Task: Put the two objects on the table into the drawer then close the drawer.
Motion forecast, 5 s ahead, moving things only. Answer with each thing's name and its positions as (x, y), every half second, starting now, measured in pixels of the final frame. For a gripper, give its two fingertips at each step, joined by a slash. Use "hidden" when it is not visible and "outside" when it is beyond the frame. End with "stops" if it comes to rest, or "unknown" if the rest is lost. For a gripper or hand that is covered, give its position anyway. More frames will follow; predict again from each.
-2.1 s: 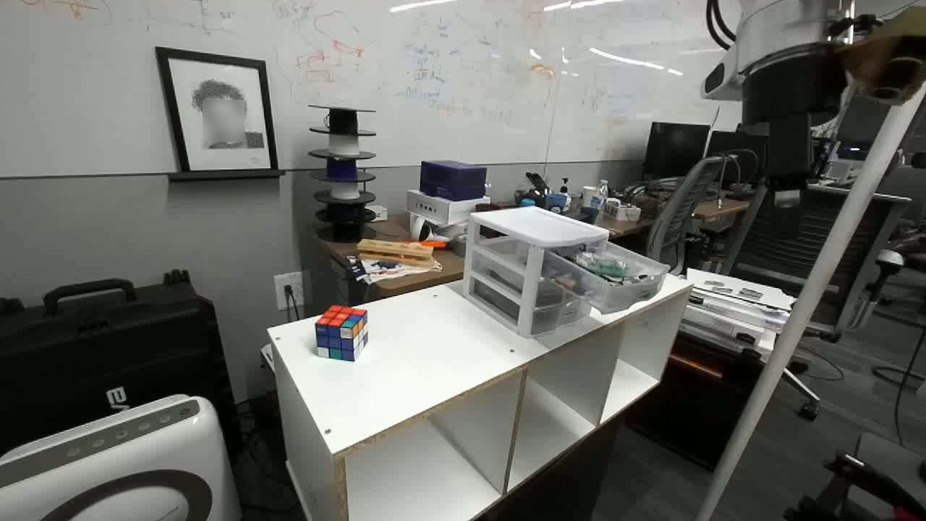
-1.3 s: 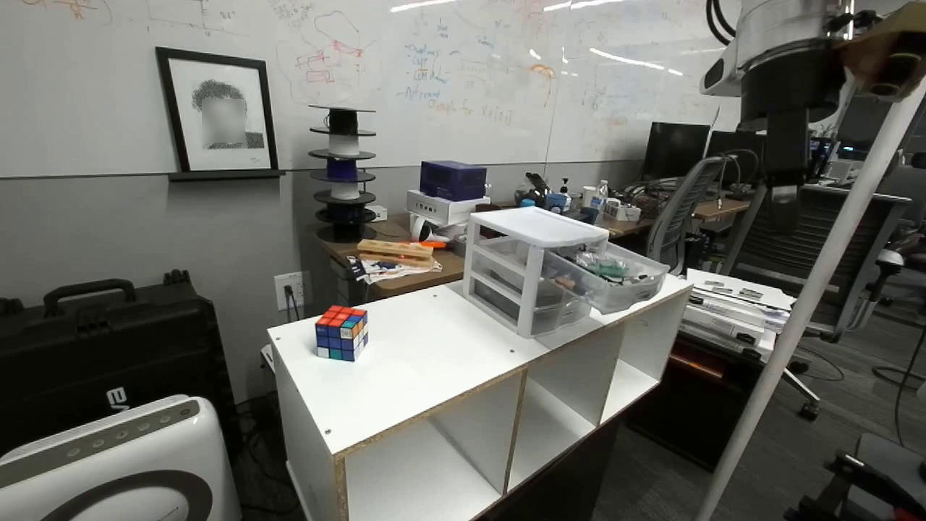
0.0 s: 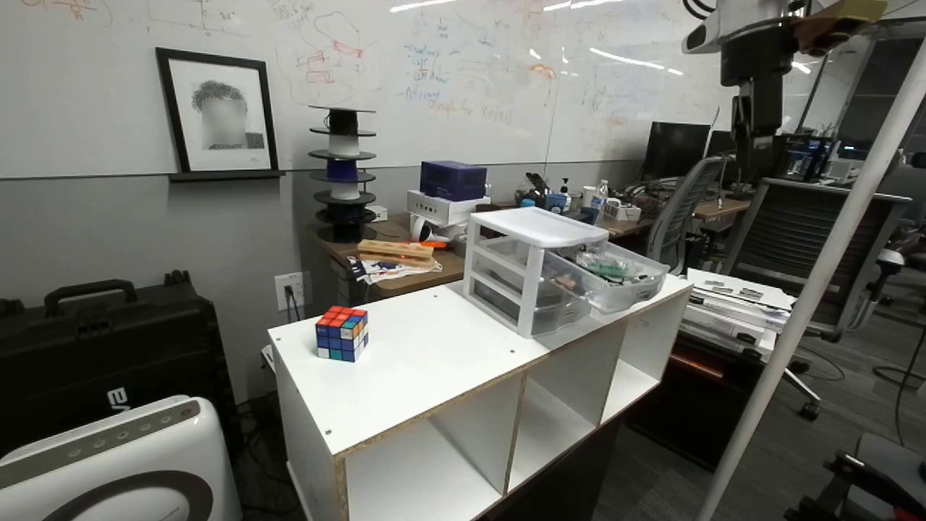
gripper: (746, 168)/(761, 170) (709, 182)/(726, 189) (619, 236)/(629, 250) (585, 230)/(593, 245) (586, 234)/(595, 246) (586, 252)/(594, 265) (570, 264)/(579, 277) (578, 271)/(586, 283) (579, 280)/(582, 284) (583, 280)/(584, 283) (593, 259)/(594, 261)

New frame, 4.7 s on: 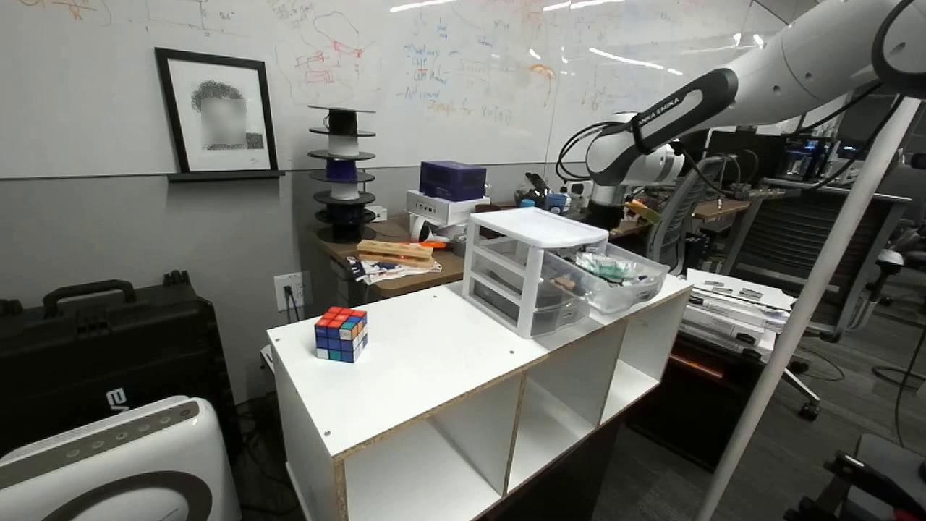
small dark object: hidden hidden (628, 207) (646, 230) (655, 244) (634, 243) (614, 255) (609, 267) stops
gripper: (588, 276)/(590, 279) (599, 240)/(600, 243) (627, 211)/(627, 214) (657, 212)/(659, 216) (661, 230)/(664, 233) (640, 240)/(642, 243) (615, 249)/(618, 255) (633, 207)/(639, 220) (686, 170)/(693, 183) (663, 221)/(675, 232) (635, 242)/(648, 253)

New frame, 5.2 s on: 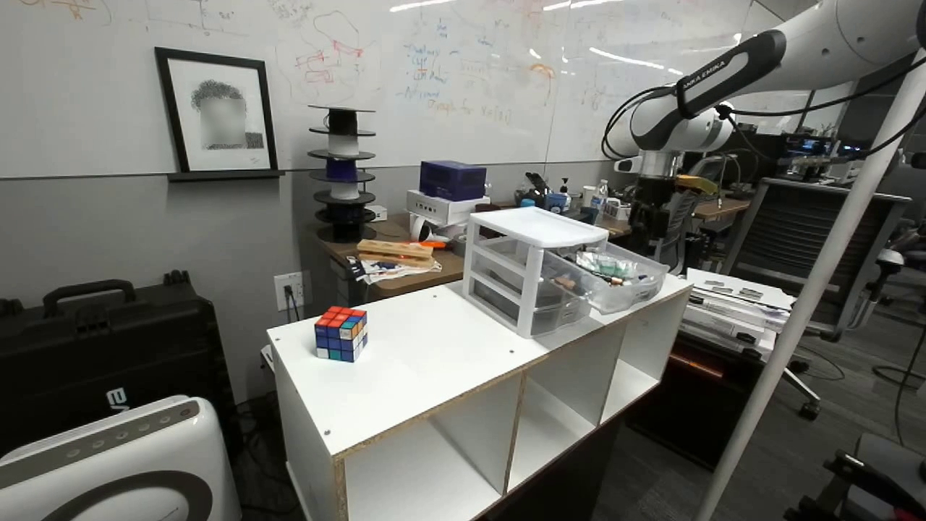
black oblong object: hidden hidden hidden hidden hidden (611, 240) (606, 232) (596, 216) (616, 214) (651, 217) (668, 213)
gripper: (635, 247)/(650, 257) (628, 263)/(647, 271) (619, 271)/(639, 280) (622, 274)/(634, 279) (631, 276)/(636, 278) (622, 261)/(627, 263) (603, 231)/(606, 234) (595, 214)/(596, 217) (610, 204)/(611, 207) (656, 215)/(662, 219) (688, 221)/(698, 227)

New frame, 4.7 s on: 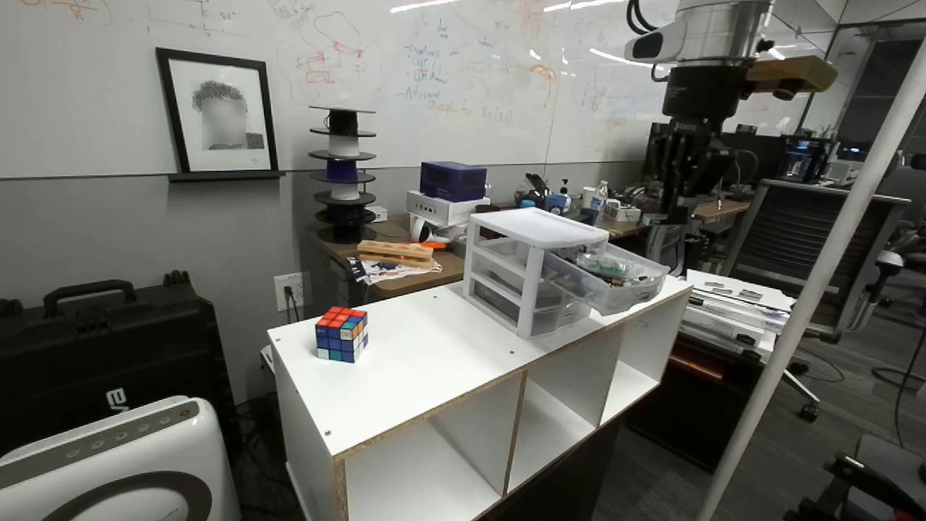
clear plastic drawer: (605, 274) (605, 274) (605, 274) (605, 274) (605, 274) (605, 274) (605, 274) (605, 274) (602, 274) (577, 265) (552, 254)
small dark object: (609, 268) (609, 268) (609, 268) (609, 268) (609, 268) (609, 268) (609, 268) (609, 268) (606, 268) (582, 262) hidden
black oblong object: (663, 219) (671, 210) (663, 219) (632, 229) (616, 240) (613, 260) (611, 266) (611, 266) (608, 266) (584, 259) hidden
gripper: (666, 217)/(674, 222) (686, 217)/(694, 223) (669, 215)/(672, 220) (635, 236)/(635, 241) (616, 244)/(615, 248) (624, 237)/(618, 252) (682, 243)/(661, 259) (719, 271)/(692, 287) (710, 302)/(689, 318) (647, 288)/(640, 294) (618, 281)/(618, 281)

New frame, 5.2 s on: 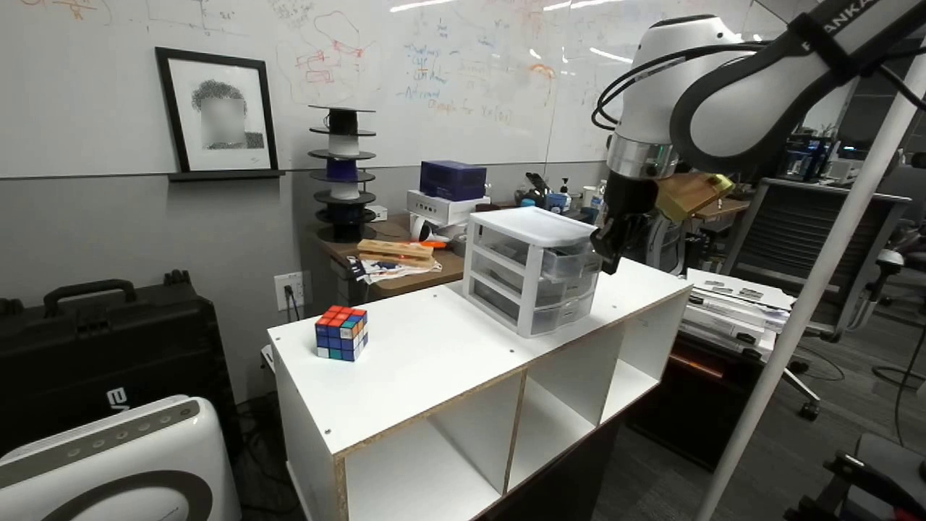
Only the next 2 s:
gripper: (608, 272)/(608, 273) (592, 265)/(592, 265) (589, 271)/(589, 271) (652, 263)/(651, 263) (772, 172)/(755, 170)

